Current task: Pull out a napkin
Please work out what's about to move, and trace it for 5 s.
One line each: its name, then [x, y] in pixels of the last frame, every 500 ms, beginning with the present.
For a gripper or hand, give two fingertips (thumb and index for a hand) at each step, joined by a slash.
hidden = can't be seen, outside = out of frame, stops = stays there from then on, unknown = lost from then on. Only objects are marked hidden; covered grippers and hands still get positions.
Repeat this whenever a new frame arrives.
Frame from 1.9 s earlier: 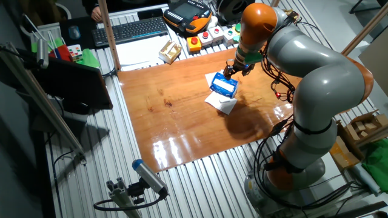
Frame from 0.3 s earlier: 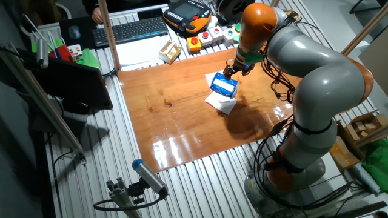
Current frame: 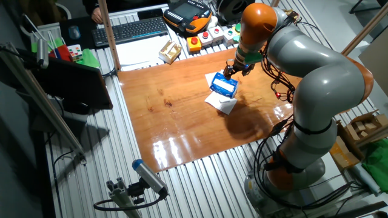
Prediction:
gripper: [227, 78]/[242, 75] [227, 78]/[242, 75] [228, 79]/[241, 75] [231, 80]/[238, 76] [235, 78]/[235, 78] [235, 78]/[235, 78] [235, 78]/[235, 78] [234, 78]/[234, 78] [234, 78]/[234, 78] [227, 79]/[234, 76] [220, 81]/[231, 76]

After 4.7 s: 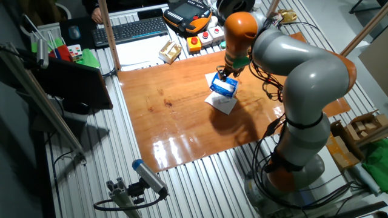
gripper: [223, 80]/[233, 76] [219, 81]/[229, 77] [218, 83]/[229, 78] [218, 83]/[229, 78] [218, 83]/[229, 78] [215, 85]/[226, 81] [213, 86]/[225, 82] stops

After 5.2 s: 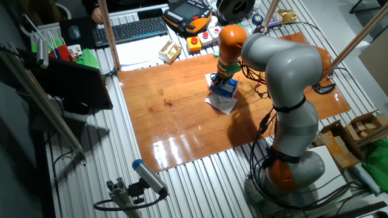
gripper: [216, 86]/[222, 83] [217, 85]/[221, 83] [219, 84]/[219, 84] [219, 84]/[219, 83] [216, 85]/[220, 83] [216, 85]/[219, 84] [218, 84]/[218, 84] [220, 82]/[220, 82] [223, 80]/[223, 80] stops

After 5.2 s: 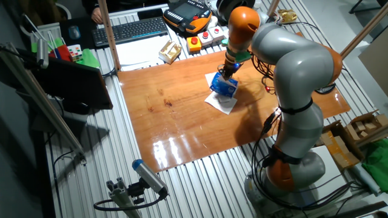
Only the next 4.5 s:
white napkin: [226, 81] [226, 81] [227, 81] [231, 80] [234, 82] [232, 85] [231, 93] stops
human hand: [103, 18]/[102, 22] [103, 18]/[102, 22] [103, 18]/[102, 22] [103, 18]/[102, 22] [103, 18]/[102, 22] [103, 18]/[102, 22] [103, 18]/[102, 22] [105, 16]/[104, 21] [121, 11]/[119, 17] [151, 13]/[152, 19]
gripper: [225, 78]/[225, 78] [225, 78]/[225, 78] [228, 76]/[228, 76] [234, 74]/[234, 74] [237, 71]/[237, 71] [234, 75]/[234, 75] [231, 77]/[236, 76] [228, 77]/[238, 76] [227, 77]/[236, 76] [231, 76]/[233, 75]

